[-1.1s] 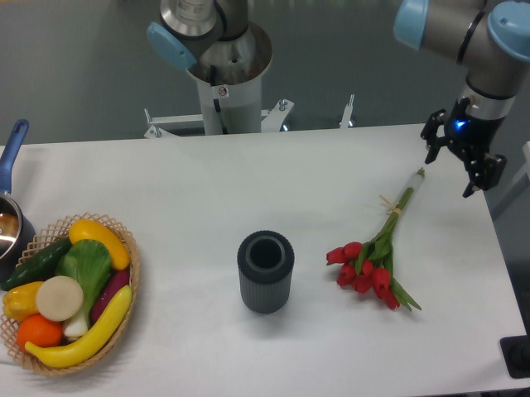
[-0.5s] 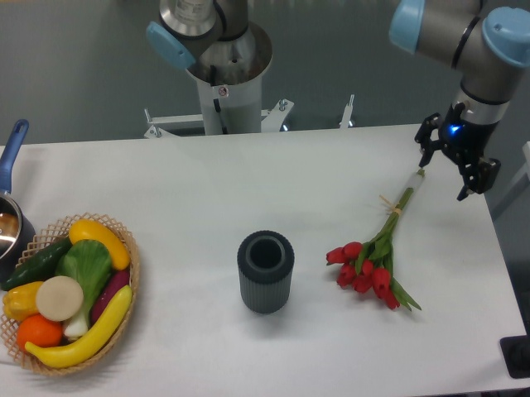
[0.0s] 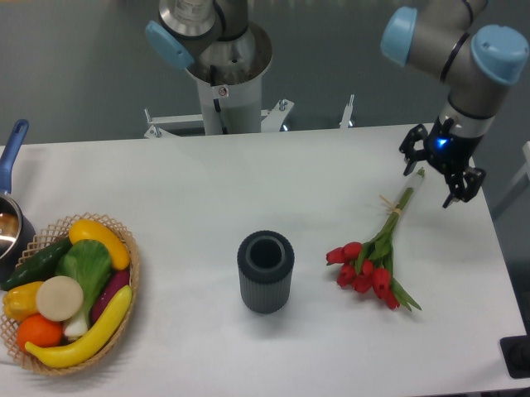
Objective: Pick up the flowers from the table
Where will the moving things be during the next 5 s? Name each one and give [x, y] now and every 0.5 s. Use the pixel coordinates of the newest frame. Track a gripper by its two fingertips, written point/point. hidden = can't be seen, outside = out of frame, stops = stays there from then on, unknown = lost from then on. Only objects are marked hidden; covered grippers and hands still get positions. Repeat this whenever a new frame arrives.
bouquet of red tulips: [378, 250] [378, 250] [378, 250] [378, 250] [378, 250] [378, 250] [376, 249] [381, 245] [389, 235] [391, 220] [382, 197]
gripper: [446, 203]/[409, 174] [425, 223]/[389, 194] [413, 243]/[375, 218] [400, 250]/[363, 227] [396, 256]/[358, 234] [393, 257]/[359, 238] [386, 254]/[367, 243] [389, 248]/[375, 241] [406, 234]/[390, 227] [403, 230]/[383, 223] [379, 211]/[356, 202]

